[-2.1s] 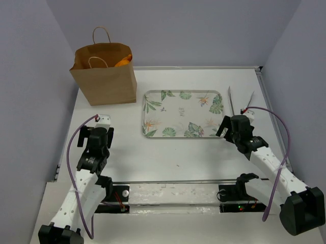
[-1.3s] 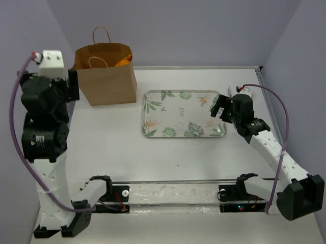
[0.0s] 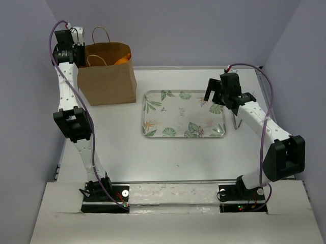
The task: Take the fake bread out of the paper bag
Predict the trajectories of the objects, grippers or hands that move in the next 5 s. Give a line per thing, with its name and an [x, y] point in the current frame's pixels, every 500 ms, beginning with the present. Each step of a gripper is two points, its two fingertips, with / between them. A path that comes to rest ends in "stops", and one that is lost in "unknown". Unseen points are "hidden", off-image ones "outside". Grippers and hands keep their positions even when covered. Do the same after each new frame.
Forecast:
brown paper bag: [107, 75] [109, 80] [113, 91] [116, 101] stops
metal tongs: [239, 108] [239, 108] [239, 108] [239, 108] [239, 108] [239, 108] [239, 108] [240, 108] [240, 108] [241, 107] [236, 89]
slim pointed baguette: [115, 68] [117, 72] [116, 78] [113, 87] [112, 90] stops
thick ridged bread loaf: [115, 73] [117, 77] [118, 83] [118, 93] stops
robot's left gripper: [77, 61]/[83, 62] [85, 71]/[85, 71] [88, 88]/[88, 88] [104, 106]/[104, 106] [91, 108]/[104, 102] [60, 91]/[82, 89] [64, 83]/[86, 87] [67, 82]/[88, 87] stops
robot's right gripper: [207, 96]/[223, 100] [209, 95]/[226, 99] [211, 94]/[227, 98] [212, 95]/[228, 100] [213, 101]/[229, 107] [237, 100]/[253, 107] [233, 116]/[249, 121] [232, 111]/[247, 115] [232, 110]/[246, 114] [236, 114]/[247, 117] [238, 92]/[249, 94]

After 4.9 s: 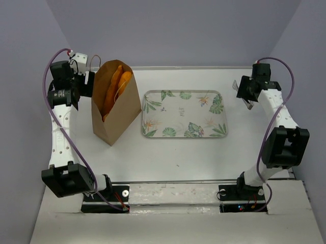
brown paper bag: [114, 102] [114, 102] [114, 102] [114, 102] [118, 102] [123, 103] [128, 105] [135, 108] [137, 109] stops
metal tongs: [244, 94] [204, 70] [185, 66] [164, 66] [153, 69] [172, 85] [172, 94] [173, 103] [175, 104] [174, 103] [167, 99]
slim pointed baguette: [112, 90] [112, 90] [112, 90] [112, 90] [119, 90] [126, 93] [132, 96] [139, 96] [141, 96] [142, 95] [143, 93]
thick ridged bread loaf: [118, 95] [118, 95] [118, 95] [118, 95] [124, 99] [133, 105] [140, 109] [144, 109] [146, 109] stops
small bread roll: hidden hidden hidden hidden hidden [119, 108] [126, 108] [131, 107] [133, 107] [135, 107] hidden
robot's left gripper: [68, 84]/[88, 88] [69, 81]/[88, 85] [57, 63]/[82, 71] [85, 78]/[102, 84] [108, 83]/[108, 83] [113, 83]/[113, 83] [124, 83]/[124, 83] [133, 86]/[133, 86] [136, 88]/[136, 88] [139, 91]/[139, 91] [140, 91]/[140, 91]
robot's right gripper: [240, 97]/[251, 99] [202, 73]/[214, 71] [180, 69]/[192, 66] [163, 70]/[175, 65] [150, 75]/[161, 70] [170, 89]/[181, 86] [168, 97]/[179, 94] [168, 109]/[178, 108] [172, 105]/[182, 105] [171, 103]/[181, 104] [163, 104]/[172, 104]

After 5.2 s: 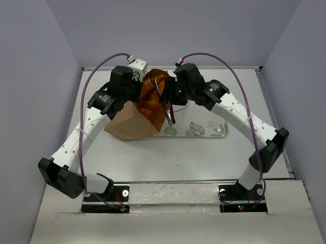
brown paper bag: [139, 108] [139, 108] [138, 108] [139, 108] [139, 108] [140, 108] [140, 108] [141, 109] [135, 105] [128, 101] [125, 99]
metal tongs: [165, 98] [165, 99] [163, 102] [164, 109] [160, 113] [157, 111] [157, 106] [156, 102] [155, 95] [162, 72] [183, 58]
slim pointed baguette: [144, 91] [144, 90] [143, 92] [143, 94] [145, 93] [146, 93] [146, 93] [146, 91] [144, 85] [146, 60] [172, 41]
thick ridged bread loaf: [147, 106] [147, 105] [147, 107] [147, 108] [149, 108] [149, 107] [150, 108] [149, 108] [147, 103] [141, 94] [137, 89]
small bread roll: hidden hidden hidden hidden hidden hidden hidden hidden [131, 102] [126, 101] [122, 99]
robot's left gripper: [140, 91]/[140, 91] [140, 91]/[140, 91] [138, 91]/[138, 91] [137, 91]/[137, 91] [139, 88]/[139, 88] [140, 89]/[140, 89] [141, 89]/[141, 89] [142, 92]/[142, 92] [136, 89]/[136, 89] [121, 86]/[121, 86] [115, 87]/[115, 87]
robot's right gripper: [160, 99]/[170, 100] [162, 101]/[167, 101] [161, 104]/[163, 105] [157, 110]/[164, 112] [155, 115]/[162, 119] [152, 114]/[159, 118] [155, 107]/[162, 112] [153, 99]/[159, 103] [152, 96]/[157, 97] [157, 73]/[162, 74] [181, 53]/[187, 54]

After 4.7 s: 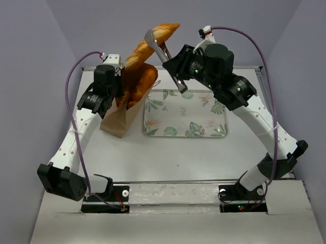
brown paper bag: [126, 100] [124, 99] [122, 99] [121, 100] [121, 100] [122, 100] [122, 100] [125, 100] [133, 102] [137, 104] [141, 106]
metal tongs: [167, 60] [193, 56] [196, 81] [198, 104] [208, 114] [211, 112] [207, 111] [200, 88] [189, 75] [185, 88] [183, 98]
slim pointed baguette: [150, 47] [187, 37] [187, 69] [184, 98] [189, 107] [196, 109] [198, 109] stops
thick ridged bread loaf: [139, 91] [136, 88] [134, 86] [133, 86] [133, 86] [134, 87] [135, 87] [139, 91] [146, 103] [148, 104] [151, 105]
small bread roll: [123, 100] [122, 99] [119, 99] [118, 99] [119, 99] [119, 99] [120, 99] [123, 100] [127, 102] [134, 101] [139, 100]
robot's left gripper: [118, 86]/[118, 86] [112, 86]/[112, 86] [106, 87]/[106, 87] [106, 88]/[106, 88] [107, 88]/[107, 88] [107, 88]/[107, 88] [107, 88]/[107, 88] [112, 87]/[112, 87] [124, 87]/[124, 87] [130, 87]/[130, 87] [134, 88]/[134, 88]
robot's right gripper: [164, 62]/[170, 63] [193, 52]/[198, 54] [175, 91]/[180, 92] [193, 109]/[197, 112] [203, 116]/[211, 122] [212, 115]/[221, 122] [202, 112]/[211, 119] [197, 83]/[204, 85] [189, 78]/[195, 78] [186, 97]/[193, 97] [181, 100]/[188, 100]

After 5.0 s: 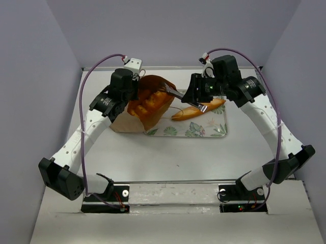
brown paper bag: [141, 106] [142, 107] [143, 108] [139, 105] [128, 97] [121, 93] [119, 92] [115, 93] stops
metal tongs: [183, 98] [186, 103] [181, 102] [177, 98] [178, 81] [191, 55] [211, 37] [203, 64] [202, 86] [199, 82] [201, 83]
thick ridged bread loaf: [151, 105] [152, 104] [153, 104] [150, 100] [146, 82] [156, 52] [178, 25] [179, 59] [178, 81] [167, 80] [171, 83]
small bread roll: [139, 100] [139, 100] [140, 100] hidden hidden hidden [115, 91] [111, 93] stops
robot's left gripper: [134, 88]/[134, 88] [134, 88]/[134, 88] [138, 90]/[138, 90] [136, 91]/[136, 91] [123, 84]/[123, 84] [113, 82]/[113, 82] [110, 82]/[110, 82] [102, 82]/[102, 82] stops
robot's right gripper: [181, 100]/[188, 100] [185, 106]/[193, 107] [179, 105]/[187, 106] [177, 103]/[180, 104] [176, 80]/[180, 81] [192, 63]/[197, 64] [213, 40]/[218, 42] [204, 67]/[210, 68] [198, 91]/[203, 93] [197, 82]/[200, 85] [200, 86]/[203, 88]

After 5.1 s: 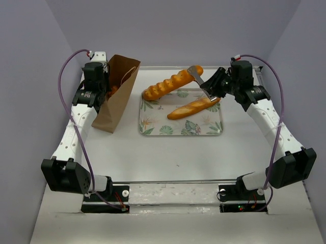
brown paper bag: [115, 94] [115, 94] [115, 94] [116, 94] [116, 94] [118, 94] [127, 95] [134, 97] [136, 99] [138, 103] [123, 110]
metal tongs: [202, 83] [206, 94] [206, 98] [208, 97] [210, 94] [207, 84] [198, 71] [183, 82] [174, 99] [170, 107] [162, 112]
thick ridged bread loaf: [172, 84] [176, 92] [176, 95] stops
small bread roll: [111, 94] [111, 94] [111, 94] [111, 94] [112, 94] [114, 94] [127, 96] [135, 98] [136, 98] [137, 100] hidden
robot's left gripper: [102, 83]/[102, 83] [103, 83]/[103, 83] [103, 83]/[103, 83] [103, 83]/[103, 83] [104, 83]/[104, 83] [106, 83]/[106, 83] [121, 85]/[121, 85] [130, 89]/[130, 89] [131, 90]/[131, 90] [133, 96]/[133, 96] [130, 109]/[130, 109]
robot's right gripper: [201, 86]/[204, 89] [202, 96]/[208, 99] [203, 100]/[210, 105] [205, 99]/[213, 104] [208, 97]/[216, 102] [206, 89]/[213, 93] [200, 72]/[204, 74] [184, 85]/[187, 87] [177, 104]/[180, 106] [169, 107]/[174, 110] [164, 112]/[169, 115]

